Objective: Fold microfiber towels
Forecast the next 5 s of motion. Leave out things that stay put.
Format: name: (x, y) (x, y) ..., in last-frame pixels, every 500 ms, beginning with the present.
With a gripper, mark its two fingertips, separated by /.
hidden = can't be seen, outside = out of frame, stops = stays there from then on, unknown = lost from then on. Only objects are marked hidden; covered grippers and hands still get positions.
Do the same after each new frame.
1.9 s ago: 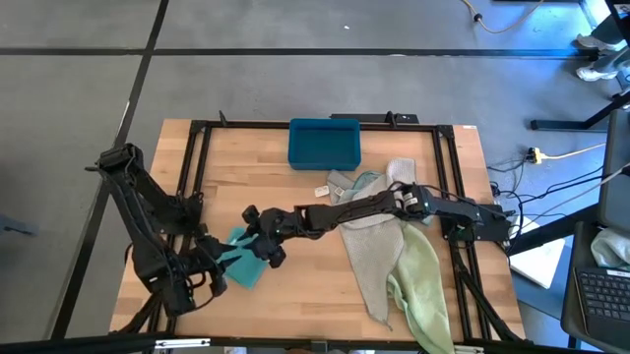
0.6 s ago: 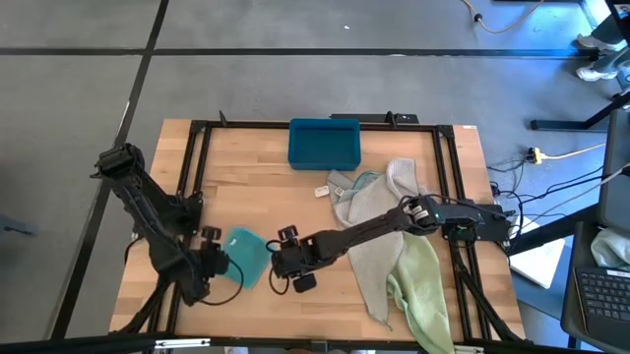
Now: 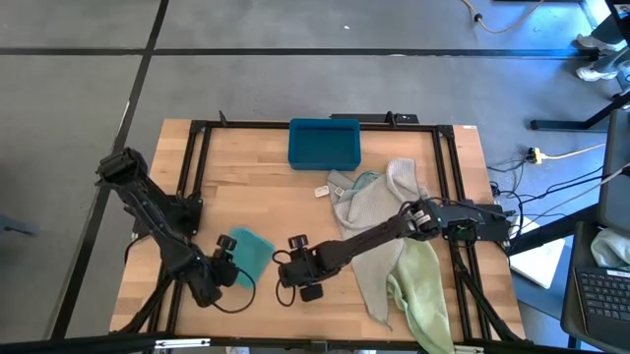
folded teal towel: (247, 257) (247, 257) (247, 257) (247, 257) (247, 257) (250, 260) (252, 261) (260, 256) (294, 202) (305, 174) (315, 147)
robot's left gripper: (235, 266)/(231, 274) (233, 271)/(229, 278) (232, 273)/(226, 283) (234, 266)/(226, 279) (234, 262)/(229, 271) (234, 268)/(234, 268) (242, 262)/(242, 262) (258, 243)/(258, 243) (291, 187)/(291, 187) (309, 126)/(309, 126) (312, 129)/(312, 129)
robot's right gripper: (296, 273)/(294, 262) (302, 273)/(300, 265) (301, 271)/(300, 264) (300, 272)/(299, 265) (300, 272)/(298, 265) (301, 271)/(299, 264) (284, 277)/(282, 270) (287, 274)/(286, 266) (319, 266)/(319, 258) (334, 255)/(335, 247) (337, 240)/(339, 234)

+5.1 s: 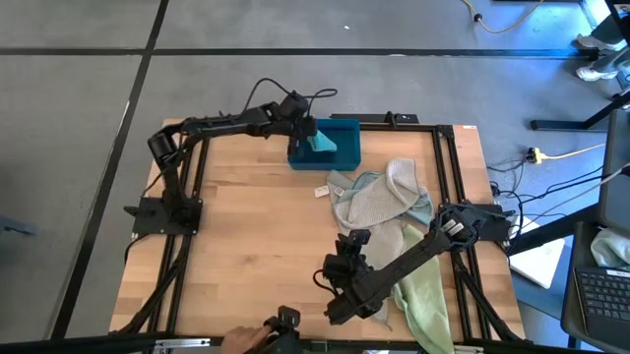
folded teal towel: (317, 142) (319, 152) (316, 140) (320, 135) (324, 131) (319, 146) (317, 150) stops
robot's left gripper: (313, 130)/(313, 130) (317, 145)/(317, 145) (308, 137)/(308, 137) (305, 153)/(305, 153) (312, 127)/(312, 127) (304, 144)/(304, 144) (305, 161)/(305, 161) (308, 152)/(308, 160) (307, 151)/(307, 162) (303, 141)/(303, 153) (325, 144)/(324, 155)
robot's right gripper: (338, 240)/(340, 234) (337, 236)/(339, 231) (330, 221)/(333, 215) (326, 207)/(330, 202) stops

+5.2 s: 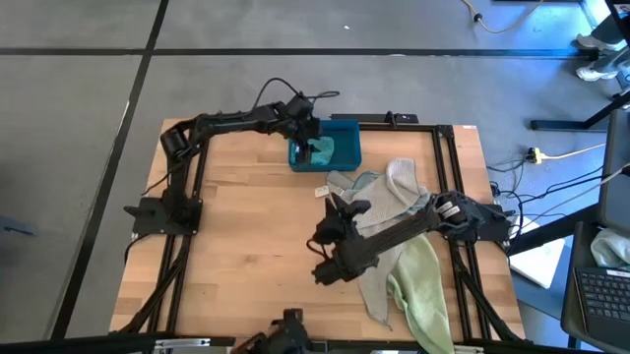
robot's left gripper: (318, 139)/(318, 150) (310, 163)/(310, 173) (292, 162)/(293, 173) (288, 157)/(289, 170) (289, 150)/(290, 163) stops
robot's right gripper: (328, 196)/(333, 191) (351, 151)/(355, 145) (321, 137)/(324, 132) (317, 145)/(318, 141) (324, 150)/(324, 149) (330, 153)/(330, 153) (329, 152)/(329, 152) (327, 150)/(327, 150) (327, 146)/(327, 146) (334, 146)/(334, 146) (325, 146)/(325, 146)

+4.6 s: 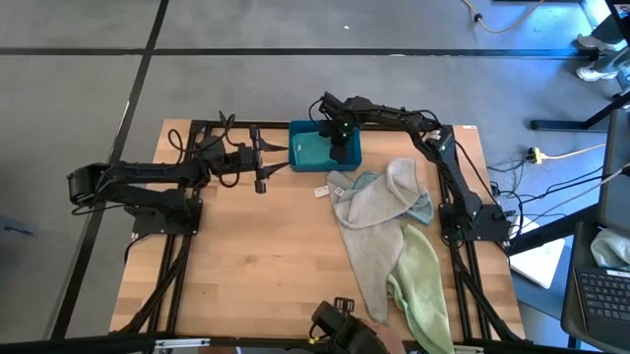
light grey towel: (380, 196) (380, 196) (380, 196) (380, 196) (380, 196) (380, 196) (380, 196) (380, 196) (380, 196) (370, 195) (353, 194)
robot's left gripper: (289, 149)/(290, 162) (289, 150)/(291, 163) (289, 148)/(291, 161) (276, 142)/(279, 155) (272, 144)/(274, 157) (270, 141)/(273, 155) (272, 145)/(275, 158) (272, 143)/(275, 156) (272, 143)/(275, 156) (272, 143)/(275, 156) (268, 164)/(266, 179)
robot's right gripper: (334, 147)/(334, 147) (325, 147)/(325, 147) (342, 178)/(342, 177) (349, 194)/(349, 194) (336, 212)/(336, 212) (345, 229)/(346, 229) (335, 222)/(339, 215) (335, 218)/(339, 209) (339, 215)/(339, 214) (318, 201)/(318, 201) (320, 178)/(320, 177)

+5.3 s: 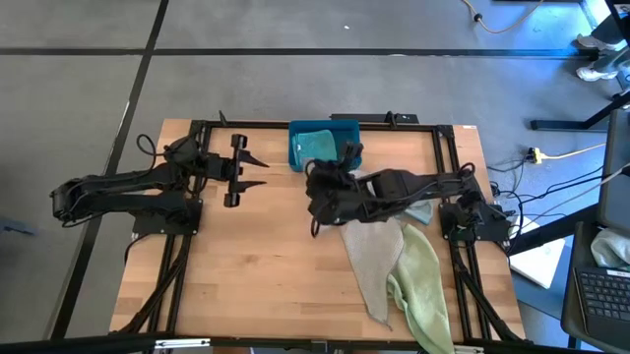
light grey towel: (343, 193) (316, 191) (316, 194) (316, 193) (315, 191) (313, 186) (314, 183) (314, 184) (312, 187) (311, 191) (311, 193)
robot's left gripper: (269, 167)/(267, 182) (271, 162)/(270, 176) (290, 163)/(289, 177) (293, 162)/(292, 175) (304, 164)/(304, 177) (299, 157)/(299, 169) (299, 158)/(300, 169) (293, 149)/(294, 153) (284, 158)/(284, 159) (285, 167)/(283, 177) (298, 168)/(295, 183)
robot's right gripper: (316, 160)/(317, 159) (310, 152)/(311, 151) (305, 154)/(305, 153) (303, 157)/(304, 156) (306, 151)/(306, 150) (310, 144)/(310, 144) (307, 142)/(307, 141) (310, 145)/(311, 145) (316, 149)/(316, 149) (308, 160)/(308, 160) (307, 164)/(307, 163)

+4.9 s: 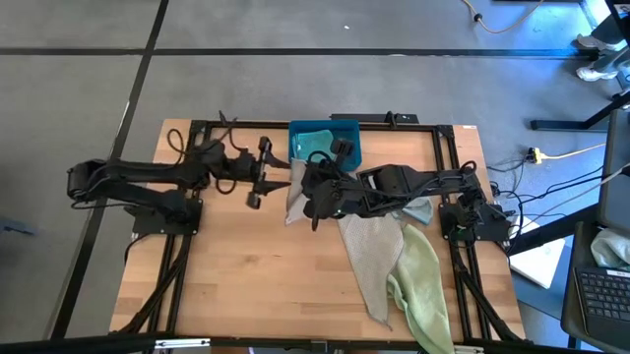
light grey towel: (311, 193) (312, 192) (315, 189) (317, 188) (320, 188) (313, 185) (301, 178) (289, 171) (277, 164) (275, 158) (276, 178)
robot's left gripper: (295, 168)/(293, 183) (306, 165)/(305, 179) (308, 167)/(307, 180) (311, 168)/(310, 180) (304, 167)/(304, 167) (277, 149)/(277, 149) (246, 142)/(246, 142) (233, 138)/(233, 138) (221, 131)/(221, 131) (215, 118)/(215, 118) (221, 174)/(221, 174)
robot's right gripper: (307, 164)/(307, 163) (308, 163)/(308, 163) (311, 162)/(311, 162) (311, 161)/(312, 160) (315, 157)/(315, 157) (329, 169)/(329, 169) (336, 166)/(336, 165) (328, 153)/(328, 152) (324, 138)/(324, 138) (321, 128)/(322, 127) (316, 184)/(316, 183)

